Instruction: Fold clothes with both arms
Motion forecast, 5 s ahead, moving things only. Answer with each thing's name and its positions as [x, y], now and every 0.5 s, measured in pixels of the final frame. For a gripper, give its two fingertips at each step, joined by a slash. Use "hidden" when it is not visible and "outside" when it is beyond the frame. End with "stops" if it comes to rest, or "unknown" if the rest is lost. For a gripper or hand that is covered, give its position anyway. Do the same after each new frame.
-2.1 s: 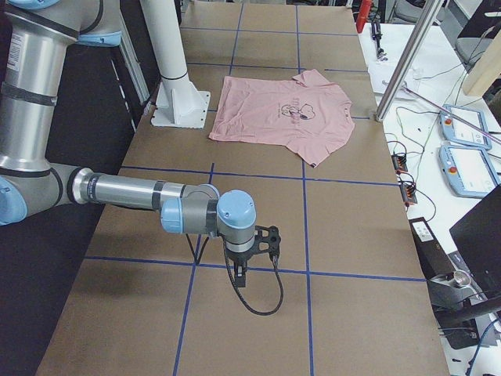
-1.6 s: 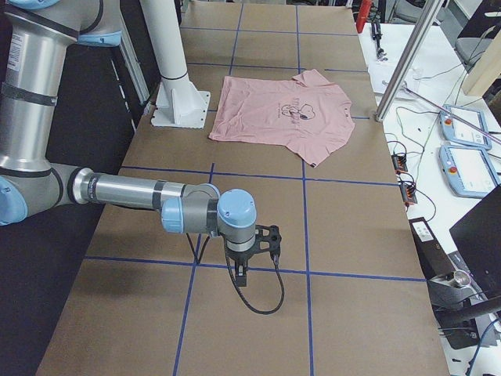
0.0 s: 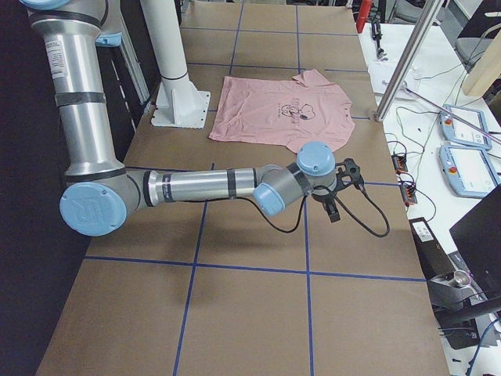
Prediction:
robot's right gripper: [323, 192]/[333, 216] [332, 150]/[336, 166] [324, 144]/[326, 155] [319, 154]/[320, 164] [314, 156]/[315, 164] [314, 161]/[315, 169] [316, 162]/[316, 167] [318, 155]/[318, 156] [317, 132]/[317, 132] [314, 121]/[314, 121] [317, 111]/[316, 117]

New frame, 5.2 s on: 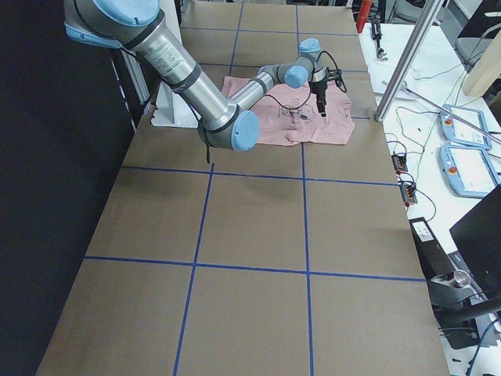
robot's left gripper: outside/[306, 4] [315, 20]/[311, 25] [320, 46]/[320, 51] [320, 59]/[320, 65] [318, 65]/[317, 70] [315, 68]/[314, 73] [314, 70]/[314, 73] [314, 71]/[314, 71] [318, 70]/[318, 70] [321, 85]/[321, 85] [320, 93]/[320, 94]
robot's right gripper: [324, 107]/[324, 117] [339, 125]/[344, 141] [338, 144]/[346, 163] stops

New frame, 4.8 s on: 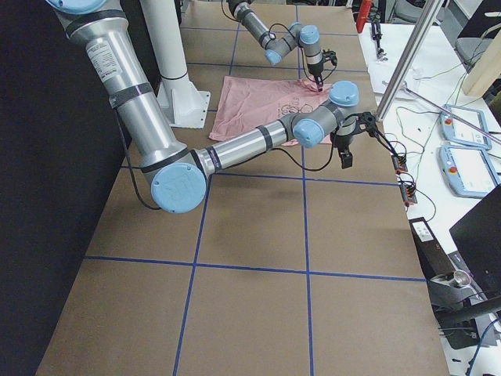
robot's left gripper: [320, 92]/[320, 92] [319, 88]/[319, 93] [316, 70]/[313, 79] [314, 73]/[313, 78] [314, 76]/[314, 80] [313, 79]/[313, 81] [311, 82]/[311, 82] [310, 82]/[310, 82] [305, 83]/[305, 83] [298, 89]/[298, 90] [295, 80]/[291, 85]
robot's right gripper: [337, 148]/[345, 167] [337, 148]/[344, 167] [337, 147]/[344, 167] [337, 148]/[344, 167] [337, 148]/[344, 167] [337, 148]/[344, 167] [337, 148]/[344, 167] [337, 148]/[344, 167] [337, 148]/[344, 167] [337, 148]/[344, 167] [331, 135]/[336, 153]

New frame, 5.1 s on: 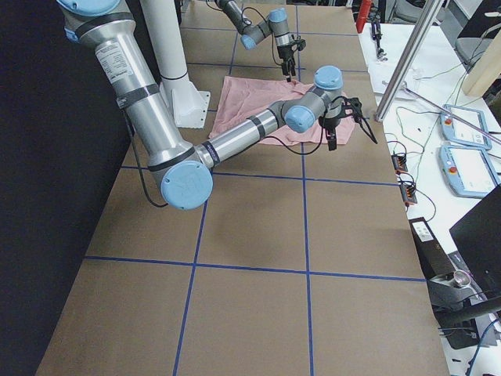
robot's left gripper: [294, 78]/[289, 83] [279, 60]/[275, 65] [253, 66]/[251, 71] [237, 76]/[236, 80] [230, 78]/[230, 82] [229, 78]/[228, 83] [229, 79]/[228, 83] [228, 81]/[228, 82] [228, 80]/[228, 80] [227, 79]/[227, 79] [228, 75]/[228, 78]
robot's right gripper: [328, 130]/[331, 149] [279, 113]/[276, 130] [240, 108]/[234, 122] [234, 108]/[228, 122] [234, 108]/[228, 122] [234, 108]/[228, 122] [234, 108]/[228, 122] [233, 108]/[228, 122] [226, 115]/[222, 125] [223, 126]/[219, 134] [222, 125]/[218, 133]

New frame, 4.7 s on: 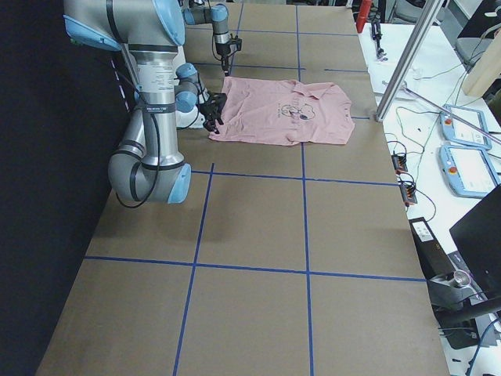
pink printed T-shirt: [283, 112] [283, 112] [283, 112] [283, 112] [283, 112] [283, 112] [282, 112] [277, 108] [271, 105] [278, 106] [288, 109]
robot's left gripper: [228, 78]/[227, 78] [228, 74]/[227, 79] [228, 79]/[227, 83] [228, 81]/[228, 82] [228, 81]/[228, 81] [228, 80]/[228, 81] [228, 80]/[228, 80] [229, 79]/[229, 79] [224, 48]/[224, 49] [237, 32]/[237, 32] [279, 33]/[279, 33]
robot's right gripper: [222, 126]/[219, 134] [222, 125]/[218, 133] [222, 124]/[219, 133] [223, 124]/[219, 132] [222, 125]/[218, 134] [218, 131]/[215, 138] [215, 135]/[213, 139] [214, 131]/[213, 131] [210, 109]/[210, 110] [218, 94]/[218, 94] [267, 98]/[267, 98]

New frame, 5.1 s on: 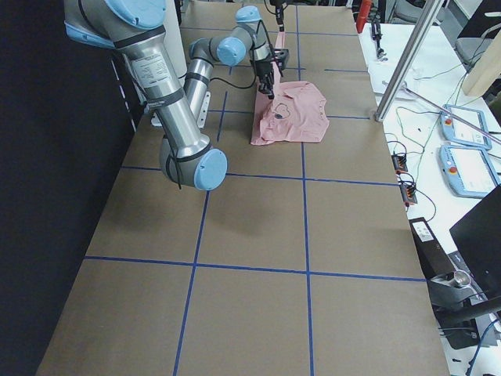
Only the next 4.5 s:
robot's left gripper: [283, 33]/[283, 33] [303, 50]/[303, 50] [313, 66]/[313, 66] [308, 74]/[308, 75] [299, 60]/[296, 67] [278, 64]/[276, 70] [269, 75]/[269, 78] [265, 79]/[264, 82] [263, 82]/[263, 82] [272, 77]/[272, 77]
robot's right gripper: [274, 100]/[274, 100] [308, 116]/[308, 116] [321, 129]/[321, 130] [318, 134]/[318, 134] [318, 125]/[320, 136] [314, 125]/[318, 140] stops

